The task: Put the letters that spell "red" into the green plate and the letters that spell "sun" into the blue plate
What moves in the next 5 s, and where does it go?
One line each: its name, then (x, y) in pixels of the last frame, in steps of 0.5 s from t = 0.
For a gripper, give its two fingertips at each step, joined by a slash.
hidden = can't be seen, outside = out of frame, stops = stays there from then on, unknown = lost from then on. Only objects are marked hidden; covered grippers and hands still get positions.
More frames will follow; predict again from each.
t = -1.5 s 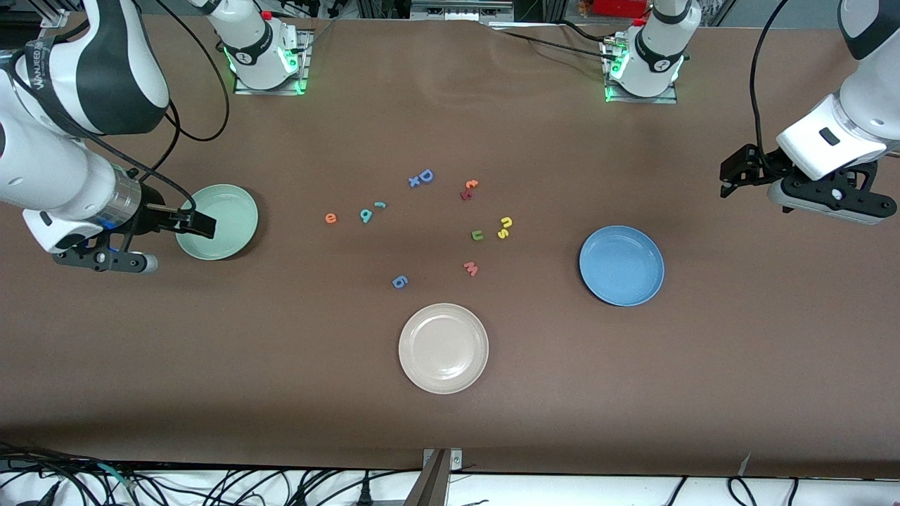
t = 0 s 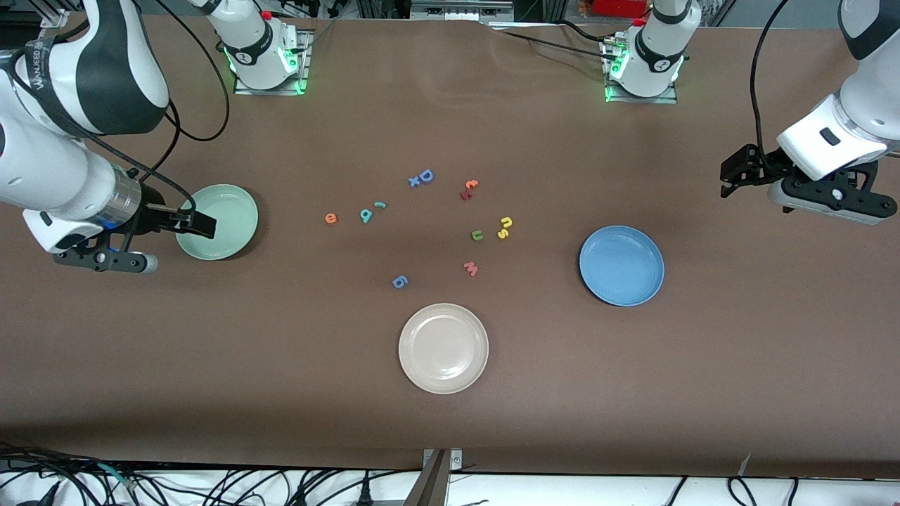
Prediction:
robot's left gripper: (725, 192)/(782, 206) (725, 192)/(782, 206) (725, 192)/(782, 206) (725, 192)/(782, 206) (725, 192)/(782, 206) (725, 192)/(781, 206) (725, 191)/(782, 205) (725, 191)/(782, 205) (725, 191)/(782, 205) (722, 190)/(779, 204) (687, 188)/(739, 206)

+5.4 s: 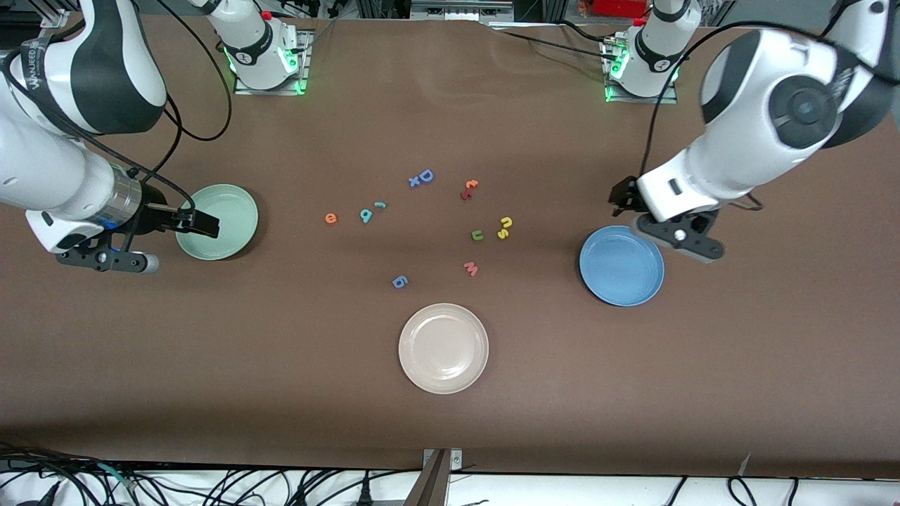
robot's left gripper: (619, 210)/(666, 229) (541, 230)/(583, 245) (504, 236)/(541, 248) (487, 225)/(522, 236) (488, 231)/(515, 240) (491, 234)/(512, 240) (493, 233)/(505, 237) (494, 233)/(505, 236) (533, 243)/(545, 246) (615, 263)/(627, 268) (621, 262)/(632, 266)
robot's right gripper: (167, 227)/(214, 233) (167, 227)/(214, 233) (169, 227)/(216, 233) (167, 227)/(215, 233) (191, 230)/(236, 235) (252, 236)/(294, 245) (281, 239)/(320, 247) (287, 235)/(324, 244) (287, 235)/(324, 244) (287, 235)/(325, 244) (303, 231)/(339, 239)

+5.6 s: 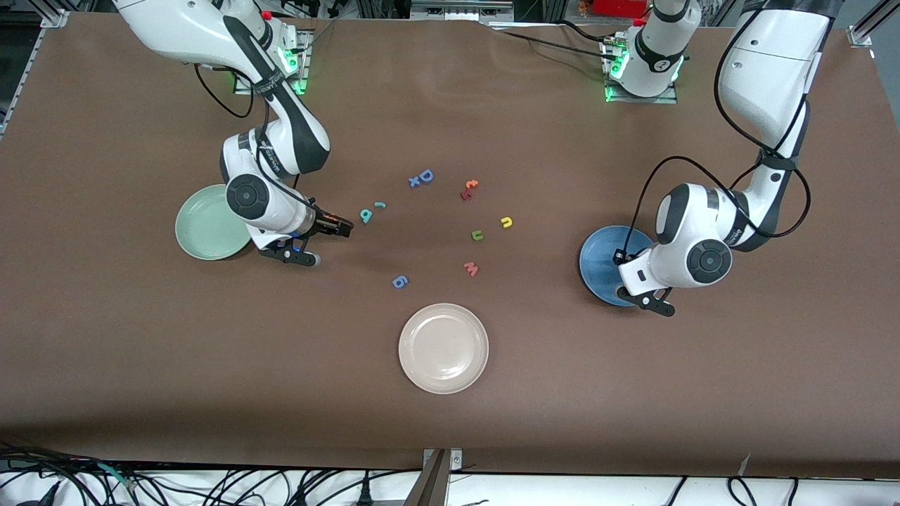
robot's left gripper: (622, 264)/(634, 269) (622, 267)/(656, 279) (626, 275)/(664, 289) (613, 274)/(652, 288) (619, 260)/(658, 274) (623, 253)/(663, 267) (610, 251)/(651, 264) (610, 252)/(651, 264) (527, 243)/(565, 251) (505, 223)/(539, 228) (493, 209)/(525, 212)
robot's right gripper: (308, 224)/(342, 232) (309, 223)/(342, 231) (309, 219)/(342, 227) (312, 219)/(341, 226) (319, 218)/(343, 224) (327, 219)/(342, 223) (330, 220)/(340, 222) (320, 226)/(330, 228) (284, 232)/(295, 235) (259, 237)/(270, 239) (207, 231)/(218, 231)

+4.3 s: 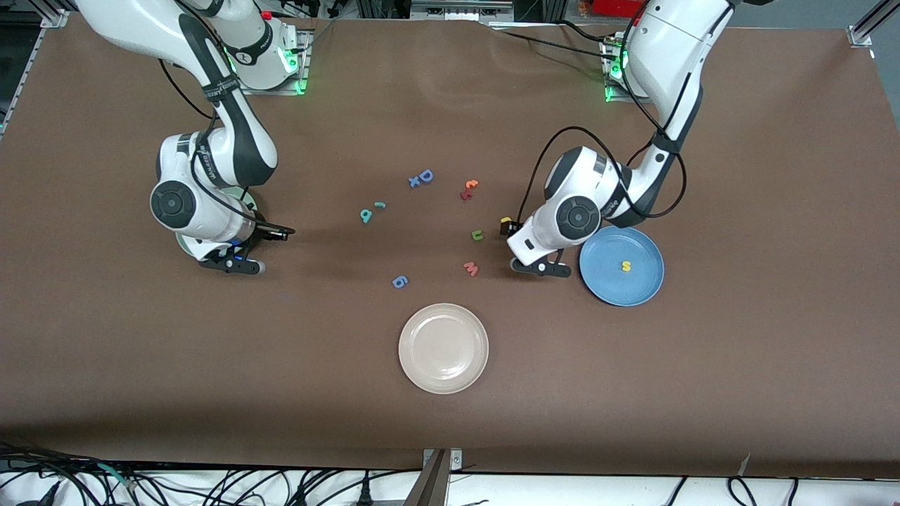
yellow letter u: (506, 222) hidden hidden hidden hidden hidden hidden hidden hidden hidden (600, 250)
robot's left gripper: (510, 232)/(545, 238) (493, 209)/(526, 212) (491, 211)/(518, 214) (493, 216)/(519, 221) (498, 218)/(513, 220) (499, 220)/(512, 222) (530, 240)/(543, 241) (607, 258)/(620, 262) (604, 247)/(616, 252) stops
robot's right gripper: (270, 235)/(281, 237) (224, 233)/(236, 234) (193, 229)/(204, 229) (198, 234)/(209, 234) (192, 234)/(213, 234) (177, 239)/(213, 239) (170, 240)/(209, 240) (204, 238)/(244, 241) (268, 223)/(308, 233) (328, 211)/(366, 223) (333, 208)/(366, 221)

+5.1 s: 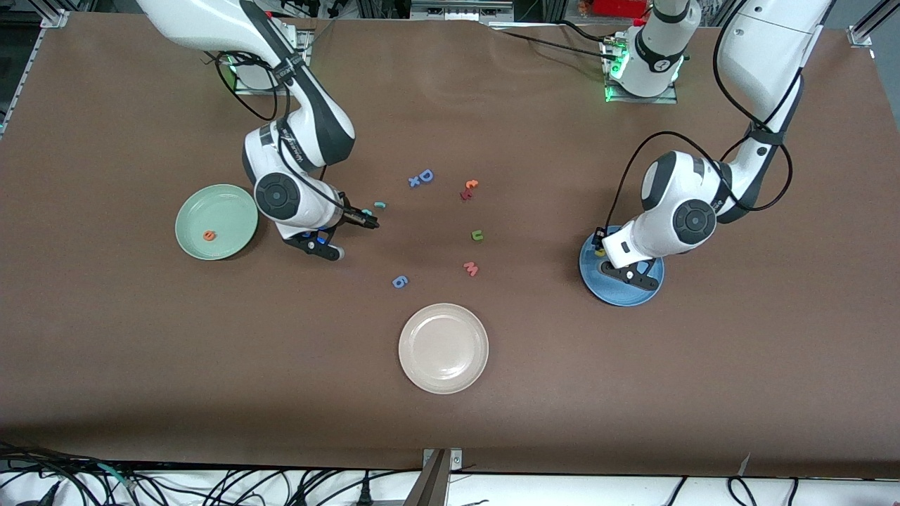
robot's left gripper: (598, 246)/(617, 253) (584, 249)/(619, 264) (557, 244)/(592, 262) (517, 230)/(553, 242) (496, 235)/(532, 243) (480, 233)/(514, 239) (471, 231)/(506, 235) (461, 229)/(495, 234) (471, 236)/(485, 238) (481, 239)/(493, 239) (525, 251)/(537, 252)
robot's right gripper: (335, 207)/(368, 220) (345, 206)/(375, 217) (349, 206)/(377, 215) (351, 207)/(377, 216) (352, 208)/(377, 216) (354, 209)/(376, 217) (355, 212)/(377, 219) (358, 215)/(378, 221) (366, 218)/(376, 221) (359, 217)/(369, 220) (312, 225)/(324, 229)

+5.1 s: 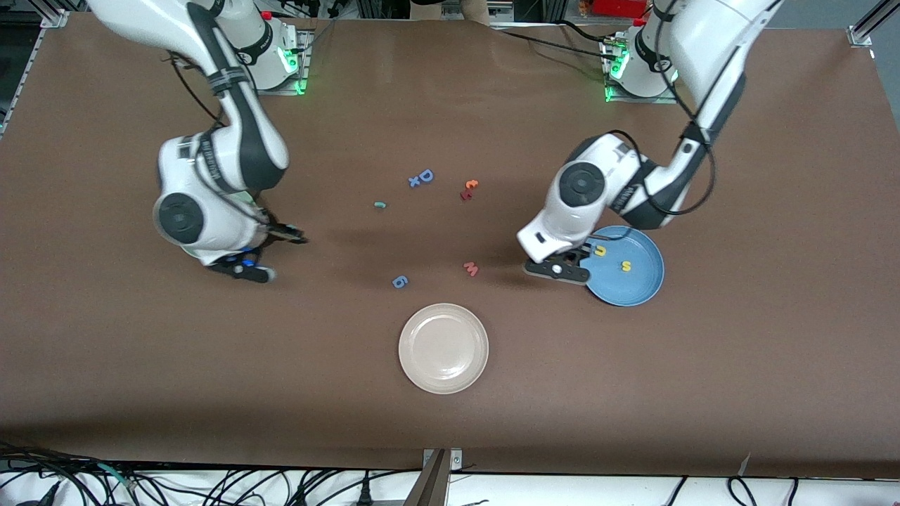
robot's left gripper: (545, 256)/(557, 259) (599, 270)/(611, 274) (594, 268)/(614, 275) (615, 271)/(658, 282) (657, 237)/(710, 250) (720, 226)/(777, 237) (701, 191)/(757, 204) (704, 180)/(762, 192) (720, 184)/(777, 194) stops
robot's right gripper: (282, 231)/(295, 234) (208, 239)/(220, 240) (207, 233)/(226, 235) (198, 233)/(230, 237) (273, 210)/(312, 216) (352, 188)/(386, 205) (360, 192)/(384, 210) (364, 195)/(382, 214) (374, 195)/(388, 212) stops

